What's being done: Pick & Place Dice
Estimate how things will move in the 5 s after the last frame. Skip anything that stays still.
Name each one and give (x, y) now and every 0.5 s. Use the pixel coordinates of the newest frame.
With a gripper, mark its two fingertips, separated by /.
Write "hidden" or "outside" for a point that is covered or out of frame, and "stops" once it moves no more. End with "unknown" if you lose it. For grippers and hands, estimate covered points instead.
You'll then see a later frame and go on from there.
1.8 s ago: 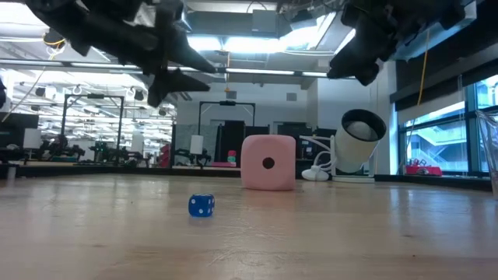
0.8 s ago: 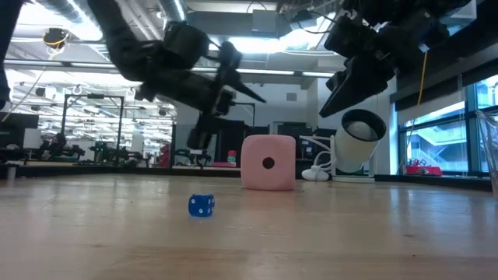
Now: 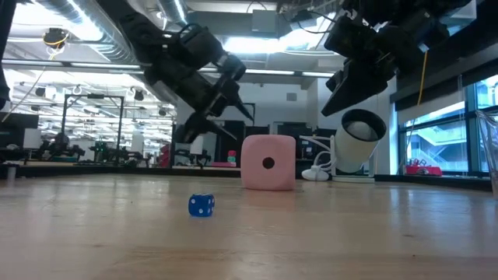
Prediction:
large pink die: (268, 163) (268, 163) (272, 163) (276, 163) (280, 162) (302, 161) (301, 157) (302, 129) (300, 118) (292, 138) (303, 146)
robot's left gripper: (238, 139)/(252, 121) (236, 141)/(252, 122) (234, 147)/(250, 130) (248, 154)/(264, 133) (251, 165)/(271, 142) (285, 172)/(297, 148) (285, 153)/(289, 143) (271, 128)/(273, 123) (292, 77)/(293, 74) (315, 35)/(315, 32) (313, 48)/(313, 46)
robot's right gripper: (323, 113)/(322, 114) (323, 149)/(323, 149) (307, 159)/(307, 159) (305, 158)/(305, 158) (304, 157)/(304, 157) (302, 153)/(302, 153) (303, 152)/(303, 152) (312, 64)/(312, 64) (316, 10)/(316, 10) (329, 8)/(329, 8) (331, 18)/(331, 19)

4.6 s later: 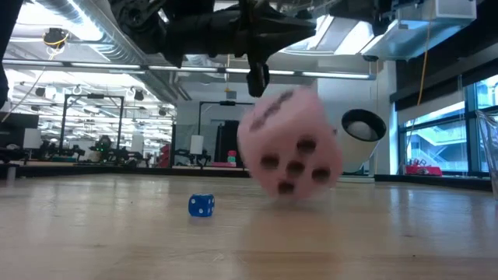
large pink die: (290, 144) (308, 146) (279, 153) (255, 158) (255, 158) (255, 158) (255, 158) (255, 158) (255, 158) (256, 158) (264, 132)
small blue die: (202, 205) (202, 205) (185, 208) (169, 210) stops
robot's left gripper: (316, 35)/(316, 32) (310, 40)/(309, 37) (305, 39)/(298, 15) (289, 38)/(272, 6) (268, 91)/(257, 75) (225, 56)/(201, 48) (219, 34)/(184, 46) (234, 24)/(186, 44) (252, 74)/(210, 108) (255, 86)/(213, 117) (260, 145)/(236, 175)
robot's right gripper: (330, 12)/(330, 12) (331, 18)/(331, 19) (333, 27)/(333, 29) (331, 38)/(332, 39) (324, 57)/(324, 59) (323, 56)/(325, 59) (323, 52)/(325, 58) (322, 53)/(324, 59) (317, 70)/(319, 75) (313, 79)/(316, 84) (313, 78)/(316, 83)

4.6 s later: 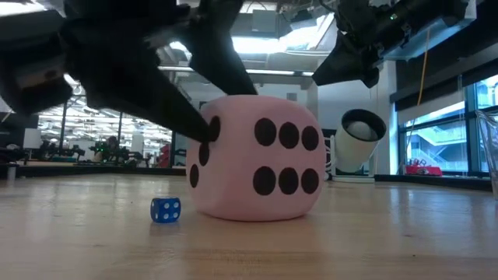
large pink die: (256, 158) (266, 126) (275, 94) (344, 39) (410, 3) hidden hidden hidden hidden hidden hidden
robot's left gripper: (257, 104)/(214, 137) (257, 146)/(241, 168) (256, 91)/(253, 97) outside outside outside outside outside outside outside outside
robot's right gripper: (313, 79)/(316, 84) (313, 78)/(316, 83) outside/(330, 6) outside outside outside outside outside outside outside outside

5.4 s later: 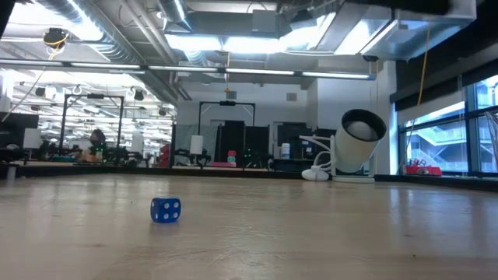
robot's left gripper: outside/(454, 6) (393, 1)/outside outside outside outside outside (169, 59)/(160, 49) (183, 133)/(156, 124) (191, 174)/(153, 172) (190, 181)/(157, 182) (196, 164)/(161, 157)

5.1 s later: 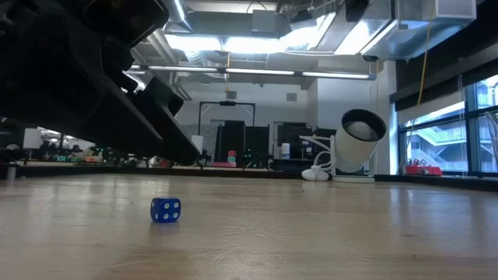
small blue die: (166, 210) (166, 210) (166, 210) (166, 210) (167, 208) (192, 180) hidden hidden hidden hidden hidden
robot's left gripper: (198, 163)/(164, 156) (210, 156)/(186, 146) (201, 162)/(171, 159) (192, 187)/(160, 188) (190, 221)/(161, 229) (179, 217)/(175, 218) (330, 7)/(330, 5) outside outside outside outside

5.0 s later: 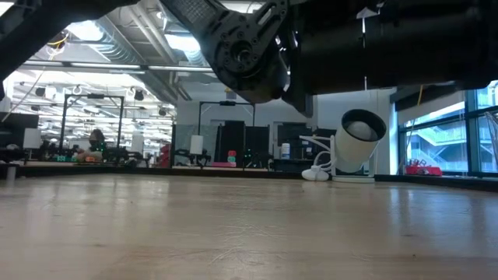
robot's left gripper: outside outside outside outside outside (189, 24)/(188, 22) (164, 41)/(164, 40) (151, 26)/(151, 26) (147, 34)/(147, 34) (138, 30)/(138, 30) (122, 32)/(121, 32)
robot's right gripper: outside outside outside outside outside outside outside outside/(409, 3) (405, 17)/(398, 24) (406, 25)/(398, 32) (405, 29)/(398, 36)

